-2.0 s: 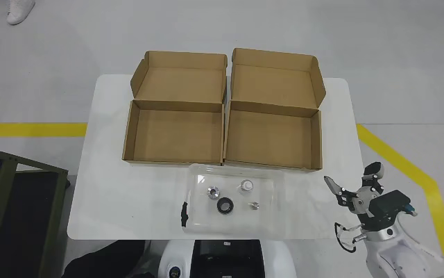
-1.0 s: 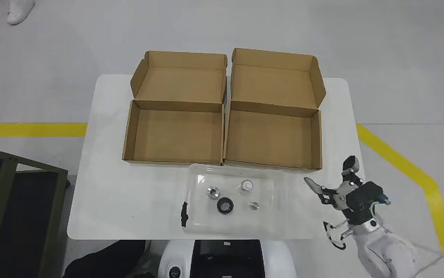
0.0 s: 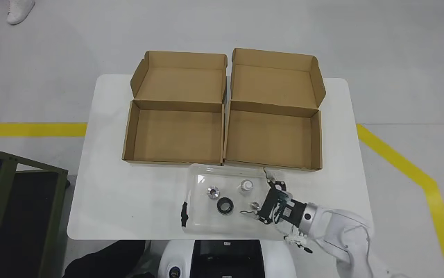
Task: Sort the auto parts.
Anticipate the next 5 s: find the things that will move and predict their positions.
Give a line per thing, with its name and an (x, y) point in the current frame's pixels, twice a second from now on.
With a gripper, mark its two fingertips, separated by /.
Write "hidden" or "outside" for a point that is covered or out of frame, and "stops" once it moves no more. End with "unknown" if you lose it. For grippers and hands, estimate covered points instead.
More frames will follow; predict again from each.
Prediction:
white plastic bottle: (246, 186) (246, 186) (246, 186) (247, 187) (249, 185) (254, 170) (259, 155) (282, 137) (276, 124) (263, 126) (253, 131)
robot's right gripper: (240, 214)/(261, 169) (234, 214)/(252, 170) (236, 206)/(249, 174) (239, 192)/(244, 179) (238, 193)/(243, 179) (226, 193)/(232, 176) (249, 165)/(257, 145) (281, 141)/(292, 120) (274, 131)/(286, 109) (246, 141)/(256, 125) (249, 130)/(259, 119)

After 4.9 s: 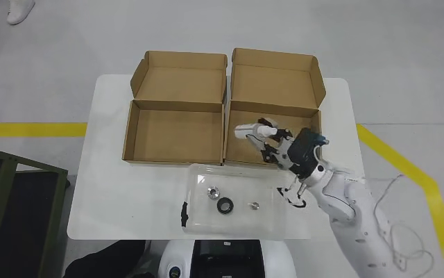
white plastic bottle: (254, 131) (247, 131) stops
robot's right gripper: (248, 133)/(258, 121) (241, 131)/(249, 121) (237, 133)/(245, 124) (234, 138)/(247, 122) (233, 150)/(260, 112) (239, 195)/(257, 148) (248, 223)/(259, 174) (250, 220)/(256, 186) (254, 213)/(257, 190) (254, 213)/(256, 193) (251, 207)/(252, 201)

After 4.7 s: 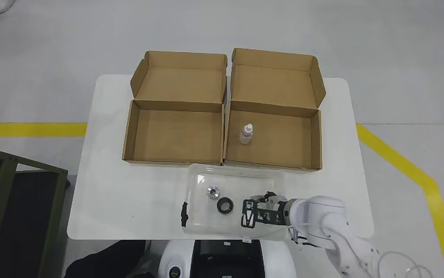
small metal part with yellowish end: hidden hidden (245, 194) (249, 180) (256, 172) (264, 175) (260, 168) (254, 155) (261, 148) (269, 143) (268, 141)
robot's right gripper: (253, 208)/(254, 198) (247, 207)/(248, 201) (242, 195)/(244, 189) (240, 186)/(242, 179) (254, 173)/(258, 164) (258, 176)/(263, 165) (251, 170)/(255, 161) (253, 155)/(257, 148) (260, 152)/(264, 147) (266, 142)/(270, 138) (267, 141)/(270, 136)

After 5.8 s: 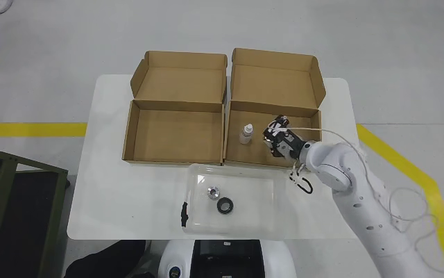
black cylindrical part: (225, 206) (225, 206) (225, 206) (225, 206) (225, 206) (225, 206) (225, 206) (226, 203) (227, 199) stops
robot's right gripper: (264, 140)/(268, 136) (262, 142)/(266, 137) (252, 154)/(278, 124) (246, 190)/(261, 143) (237, 222)/(237, 172) (232, 225)/(230, 178) (229, 224)/(226, 182) (223, 222)/(221, 188) (223, 212)/(222, 192) (226, 207)/(226, 187) (227, 209)/(226, 189)

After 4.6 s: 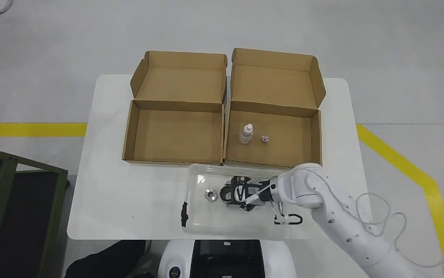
black cylindrical part: (228, 195) (229, 197) (234, 182) (241, 167) (259, 154) (264, 144) (251, 142) (234, 138) (216, 136) (204, 136) (202, 138)
robot's right gripper: (227, 205)/(227, 185) (225, 210)/(224, 190) (224, 197)/(224, 174) (237, 182)/(236, 155) (256, 166)/(255, 137) (270, 158)/(270, 130) (252, 159)/(253, 134) (226, 149)/(232, 129) (208, 146)/(217, 128) (197, 144)/(207, 128) (196, 144)/(206, 129)

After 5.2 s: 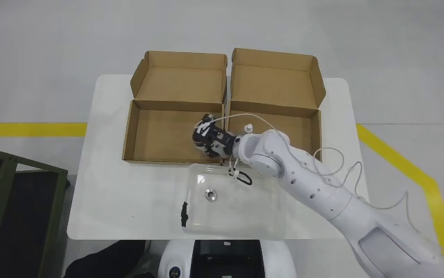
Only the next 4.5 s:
black cylindrical part: (201, 139) (200, 141) (200, 142) (205, 148) stops
robot's right gripper: (197, 147)/(206, 132) (197, 151)/(206, 137) (195, 152)/(206, 135) (187, 163)/(204, 126) (193, 194)/(205, 145) (202, 217)/(206, 169) (205, 214)/(208, 174) (206, 204)/(208, 180) (205, 201)/(205, 188) (202, 201)/(203, 187)

